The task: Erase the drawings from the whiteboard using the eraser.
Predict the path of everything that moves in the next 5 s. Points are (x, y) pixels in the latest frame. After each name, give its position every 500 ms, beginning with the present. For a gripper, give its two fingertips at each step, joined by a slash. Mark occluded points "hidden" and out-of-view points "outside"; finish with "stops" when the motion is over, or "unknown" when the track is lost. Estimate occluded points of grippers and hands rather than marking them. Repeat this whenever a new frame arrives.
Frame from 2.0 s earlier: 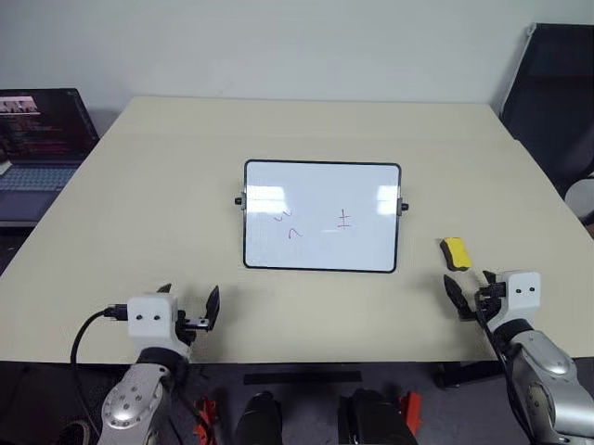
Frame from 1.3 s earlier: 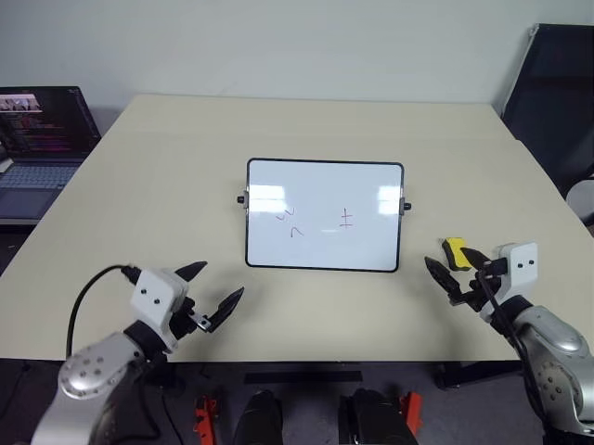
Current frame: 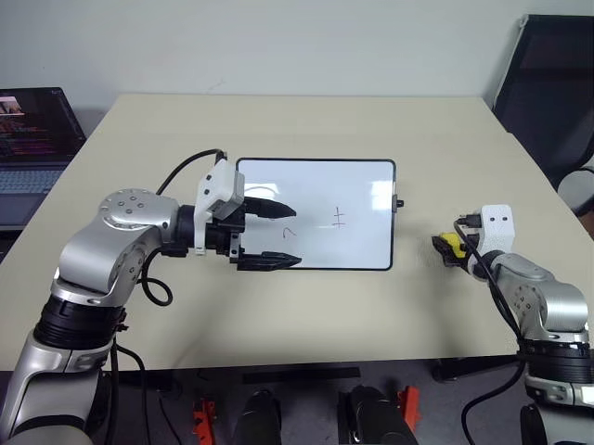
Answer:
yellow and black eraser: (453, 248) (453, 248) (424, 252) (370, 227) (351, 211) (341, 225) (344, 226) (352, 227) (356, 232) (357, 250) (321, 264)
left gripper: (297, 214)/(303, 260) (285, 217)/(293, 261) (264, 229)/(283, 266) (254, 242)/(278, 275) (255, 236)/(279, 269) (259, 232)/(282, 265) (261, 235)/(284, 268) (250, 243)/(274, 275) (221, 257)/(247, 284) (191, 267)/(221, 290) (194, 246)/(225, 269)
right gripper: (432, 236)/(461, 235) (436, 238)/(457, 235) (404, 244)/(425, 238) (353, 225)/(373, 214) (339, 214)/(357, 202) (332, 231)/(348, 218) (335, 231)/(351, 218) (341, 231)/(357, 218) (340, 233)/(357, 220) (336, 249)/(354, 236) (299, 263)/(316, 248)

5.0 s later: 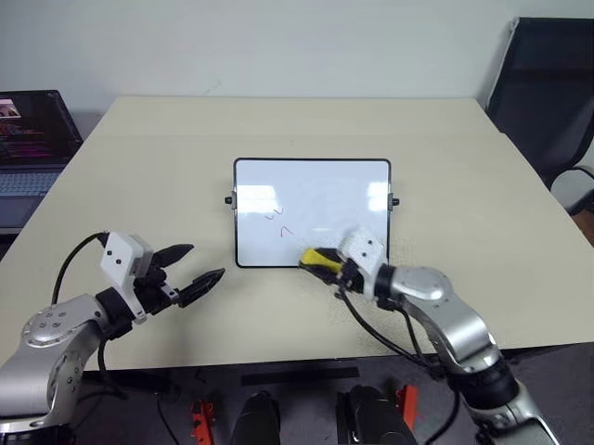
yellow and black eraser: (321, 264) (296, 231) (297, 232) (299, 233) (306, 235) (326, 233) (341, 264) (326, 248) (290, 197) (284, 225) hidden
left gripper: (194, 246)/(225, 269) (199, 247)/(229, 271) (201, 247)/(231, 271) (204, 247)/(233, 272) (206, 248)/(235, 273) (202, 243)/(232, 267) (200, 233)/(232, 256) (202, 226)/(234, 250) stops
right gripper: (299, 263)/(316, 248) (286, 236)/(300, 222) (288, 238)/(301, 223) (290, 240)/(302, 224) (298, 242)/(309, 225) (307, 235)/(322, 219) (317, 263)/(335, 248) (303, 246)/(322, 233) (278, 200)/(294, 187) (275, 227)/(287, 211) (275, 215)/(287, 199)

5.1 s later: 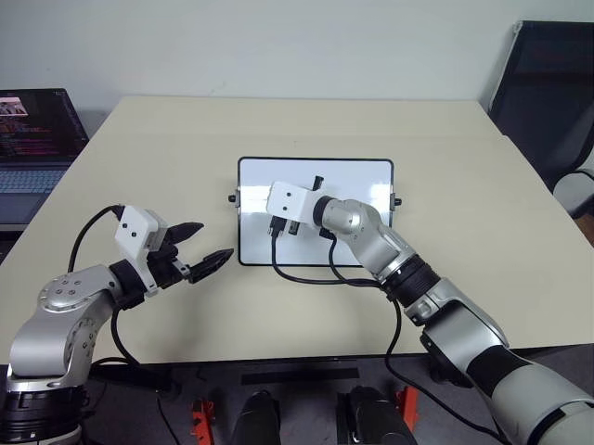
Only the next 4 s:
yellow and black eraser: hidden hidden (297, 234) (335, 236) (386, 241) (437, 246) (447, 240) stops
left gripper: (204, 224)/(234, 249) (206, 225)/(236, 250) (208, 225)/(237, 251) (248, 225)/(270, 256) (297, 224)/(310, 261) (346, 222)/(350, 267) (353, 225)/(355, 268) (304, 219)/(318, 251) (209, 211)/(247, 218)
right gripper: (275, 212)/(287, 197) (277, 222)/(288, 207) (290, 241)/(299, 224) (325, 239)/(338, 225) (374, 239)/(390, 229) (422, 239)/(442, 233) (432, 228)/(457, 226) (426, 220)/(469, 222) (433, 230)/(482, 244)

